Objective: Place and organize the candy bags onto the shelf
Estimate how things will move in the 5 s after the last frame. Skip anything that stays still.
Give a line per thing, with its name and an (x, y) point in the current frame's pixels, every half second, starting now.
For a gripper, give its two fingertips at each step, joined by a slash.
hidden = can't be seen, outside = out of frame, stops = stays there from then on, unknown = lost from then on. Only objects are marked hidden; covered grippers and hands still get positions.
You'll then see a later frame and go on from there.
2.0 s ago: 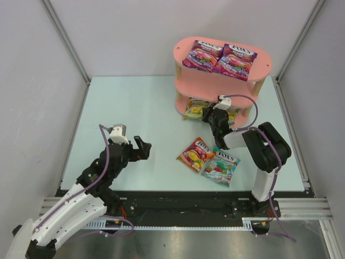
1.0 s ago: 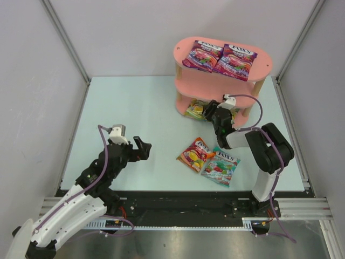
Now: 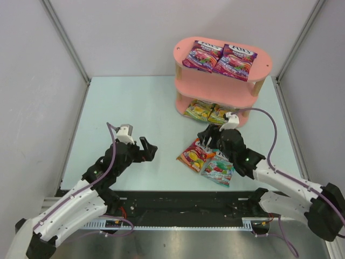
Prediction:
orange candy bag: (196, 155) (196, 155) (196, 155) (197, 150) (204, 126) (211, 102) (208, 90) (204, 87) stops
robot's left gripper: (140, 147)/(156, 147) (143, 147)/(158, 147) (142, 147)/(157, 147) (142, 148)/(158, 147) (142, 149)/(158, 148) (143, 149)/(158, 149) (144, 149)/(159, 149) (145, 150)/(161, 150) (146, 149)/(161, 149) (152, 149)/(167, 151) (173, 152)/(186, 158)
robot's right gripper: (199, 134)/(211, 135) (198, 158)/(214, 163) (194, 159)/(207, 164) (201, 159)/(201, 159) (212, 133)/(212, 133) (216, 110)/(216, 110) (211, 95)/(211, 95) (207, 90)/(207, 90) (204, 88)/(213, 85) (214, 104)/(223, 103) (223, 156)/(234, 162)

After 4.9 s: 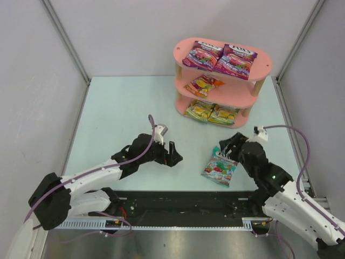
teal candy bag: (221, 166) (221, 166) (219, 165) (213, 162) (193, 155) (186, 153) (186, 153) (186, 153) (186, 153) (187, 152) (189, 152)
robot's left gripper: (168, 152)/(182, 157) (181, 154)/(193, 160) (184, 155)/(196, 160) (185, 155)/(194, 159) (171, 156)/(180, 159) (166, 157)/(177, 160) (164, 164)/(174, 166) (167, 165)/(177, 165) (170, 164)/(180, 164) (175, 164)/(184, 164) (180, 165)/(182, 165)
robot's right gripper: (221, 142)/(232, 147) (225, 172)/(236, 180) (226, 173)/(231, 177) (214, 169)/(214, 169) (201, 160)/(201, 160) (187, 155)/(196, 153) (193, 160)/(202, 159) (192, 159)/(200, 159) (197, 158)/(198, 158) stops

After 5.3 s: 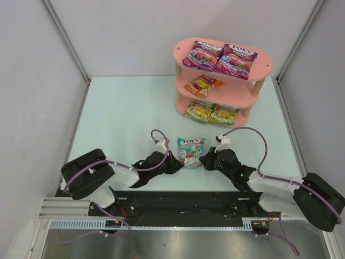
teal candy bag: (191, 152) (204, 134) (218, 113) (229, 100) (232, 94) (232, 92) (235, 92) stops
robot's left gripper: (183, 164)/(183, 164) (192, 149)/(192, 149) (207, 125)/(207, 125) (216, 111)/(216, 111) (220, 98)/(220, 98) (219, 96)/(219, 96) (213, 97)/(221, 100) (210, 97)/(220, 101) (195, 100)/(206, 104) (194, 92)/(205, 93) (198, 92)/(206, 93)
robot's right gripper: (201, 158)/(201, 158) (210, 145)/(210, 145) (227, 123)/(227, 123) (238, 112)/(238, 112) (241, 99)/(241, 99) (241, 97)/(241, 97) (242, 95)/(247, 96) stops

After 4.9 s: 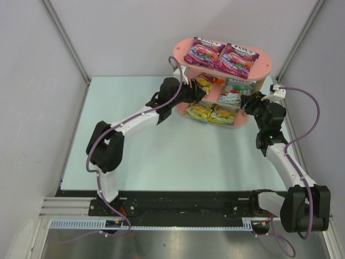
robot's left gripper: (197, 92)/(206, 93) (203, 94)/(211, 95) (208, 98)/(216, 99) (207, 104)/(214, 106) (193, 109)/(201, 111) (172, 123)/(182, 126) (164, 125)/(178, 129) (161, 125)/(175, 128) (158, 124)/(173, 127) (155, 121)/(169, 124) (154, 123)/(168, 125)
robot's right gripper: (243, 95)/(250, 97) (242, 95)/(249, 97) (241, 96)/(247, 97) (241, 95)/(249, 97) (246, 95)/(255, 98) (240, 94)/(249, 96) (206, 99)/(218, 96) (202, 92)/(206, 91) (202, 79)/(202, 79) (203, 72)/(203, 72) (201, 69)/(201, 69)

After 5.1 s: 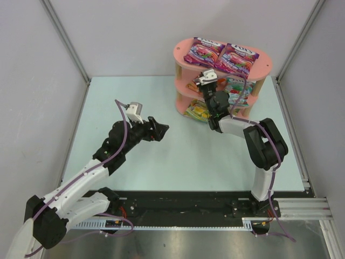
robot's left gripper: (154, 123)/(167, 125) (153, 126)/(167, 128) (152, 128)/(165, 130) stops
robot's right gripper: (202, 69)/(202, 69) (200, 76)/(200, 76) (201, 79)/(201, 79) (203, 74)/(203, 74) (228, 86)/(228, 86) (252, 87)/(259, 89) (248, 89)/(255, 91) (245, 91)/(246, 92) (241, 88)/(241, 88) stops

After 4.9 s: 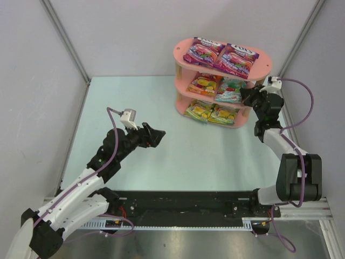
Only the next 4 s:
robot's left gripper: (151, 130)/(164, 131) (151, 130)/(163, 131) (150, 130)/(163, 131) (150, 130)/(163, 132) (150, 131)/(163, 132) (150, 131)/(163, 132) (149, 132)/(163, 133) (143, 134)/(159, 133) (139, 134)/(155, 133)
robot's right gripper: (242, 89)/(242, 89) (238, 90)/(238, 90) (243, 90)/(243, 90) (242, 90)/(242, 90) (241, 91)/(241, 91) (242, 90)/(248, 92) (250, 93)/(261, 98) (242, 119)/(257, 125) (235, 135)/(250, 140)

